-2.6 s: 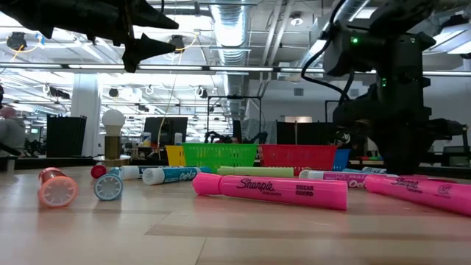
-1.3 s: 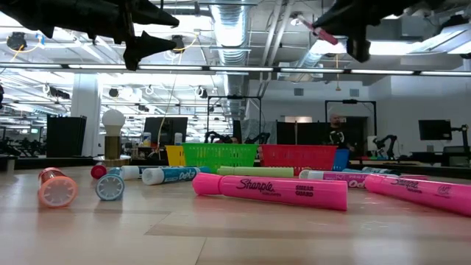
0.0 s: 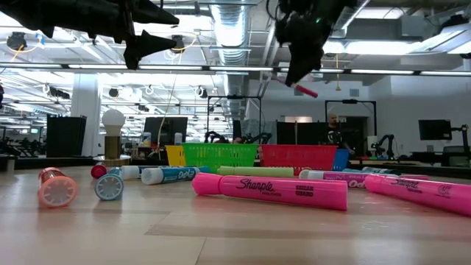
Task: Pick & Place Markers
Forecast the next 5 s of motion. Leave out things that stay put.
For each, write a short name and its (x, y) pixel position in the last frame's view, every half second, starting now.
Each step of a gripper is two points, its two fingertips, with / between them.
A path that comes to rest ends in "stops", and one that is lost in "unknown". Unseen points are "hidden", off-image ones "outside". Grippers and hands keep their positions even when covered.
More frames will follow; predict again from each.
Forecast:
robot's left gripper: (179, 43)/(180, 23) (179, 43)/(180, 23) (179, 43)/(180, 23) (179, 43)/(180, 23) (179, 42)/(180, 22) (179, 42)/(180, 22) (179, 41)/(180, 20) (180, 34)/(179, 11) (179, 23)/outside (180, 6)/outside (164, 15)/outside
robot's right gripper: (288, 84)/(288, 85) (295, 123)/(295, 123) (300, 155)/(301, 155) (295, 158)/(295, 158) (294, 158)/(295, 158) (299, 148)/(300, 148) (295, 77)/(297, 81) (308, 31)/(308, 39) (328, 31)/(328, 40) (346, 32)/(345, 43) (356, 35)/(354, 46)

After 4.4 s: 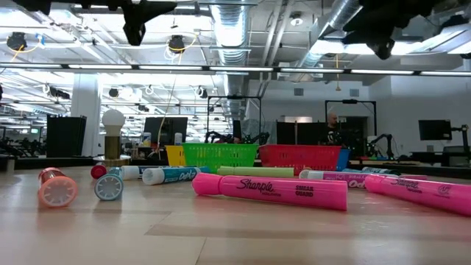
orange highlighter: (56, 186) (56, 186) (56, 186) (56, 186) (56, 186) (56, 186) (49, 187) (39, 187) (27, 187) (18, 187) (15, 183)
robot's left gripper: (179, 5)/outside (174, 13)/outside (106, 12)/outside (53, 20)/outside outside/(49, 46) (28, 138)/(85, 118) (19, 174)/(77, 159) outside/(51, 187) outside/(52, 188) outside/(31, 193) outside/(18, 192)
robot's right gripper: (343, 31)/(342, 41) (355, 34)/(354, 45) stops

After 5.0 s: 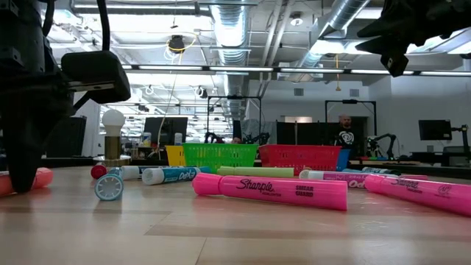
orange highlighter: (15, 183) (68, 99) (122, 16) (179, 44) (198, 49) (198, 57) (205, 86) (202, 118) (200, 133) (199, 140) (197, 147)
robot's left gripper: outside/(18, 192) (28, 95)/(49, 89) (137, 40)/(146, 30) (188, 47)/(193, 40) (202, 50)/(205, 46) (201, 53)/(204, 50) (207, 86)/(210, 85) (206, 119)/(208, 119) (200, 135)/(201, 135) (201, 138)/(202, 139) (197, 153)/(197, 154)

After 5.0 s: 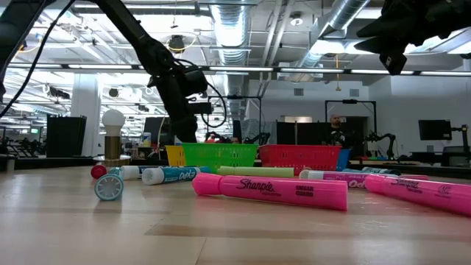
light blue highlighter: (110, 184) (110, 184) (110, 184) (110, 184) (110, 184) (110, 184) (110, 184) (108, 184) (96, 184) (83, 184) (104, 130)
robot's left gripper: (197, 153)/(197, 154) (196, 152)/(196, 154) (203, 118)/(204, 120) (229, 44)/(230, 35) (247, 44)/(250, 29) (208, 61)/(225, 39) (103, 110)/(140, 92) (90, 140)/(128, 126) (97, 154)/(131, 143) (62, 203)/(103, 195) (66, 195)/(84, 192)
robot's right gripper: (356, 37)/(353, 48) (356, 37)/(353, 48) (355, 35)/(352, 45) (350, 6)/(346, 18) (349, 4)/(346, 17) (349, 4)/(346, 17) (350, 6)/(347, 18) stops

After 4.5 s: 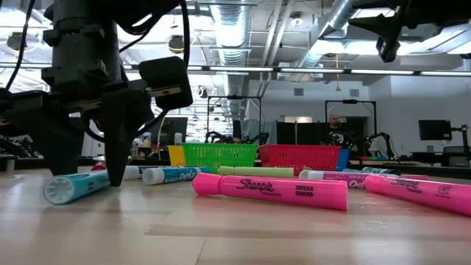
light blue highlighter: (83, 184) (104, 130) (125, 75) (146, 21) (169, 21) (192, 21) (200, 15) (198, 36) (209, 61) (209, 105) (204, 134)
robot's left gripper: (62, 203)/(103, 195) (66, 195)/(84, 192) (88, 99)/(104, 92) (146, 33)/(155, 22) (185, 32)/(190, 22) (204, 34)/(206, 27) (202, 24)/(204, 20) (197, 43)/(200, 39) (209, 65)/(211, 63) (205, 113)/(206, 113) (197, 145)/(197, 145)

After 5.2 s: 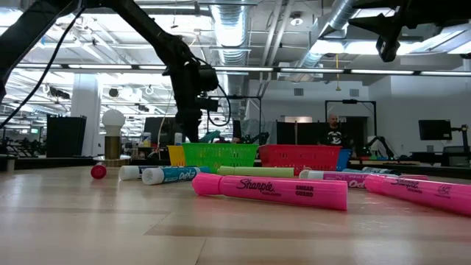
robot's left gripper: (196, 147)/(195, 147) (193, 154)/(193, 155) (193, 154)/(192, 155) (188, 159)/(186, 161) (191, 156)/(188, 159) (213, 94)/(214, 93) (246, 32)/(245, 24) (272, 75)/(271, 70) (276, 129)/(275, 128) (271, 149)/(271, 149) (268, 170)/(267, 172)

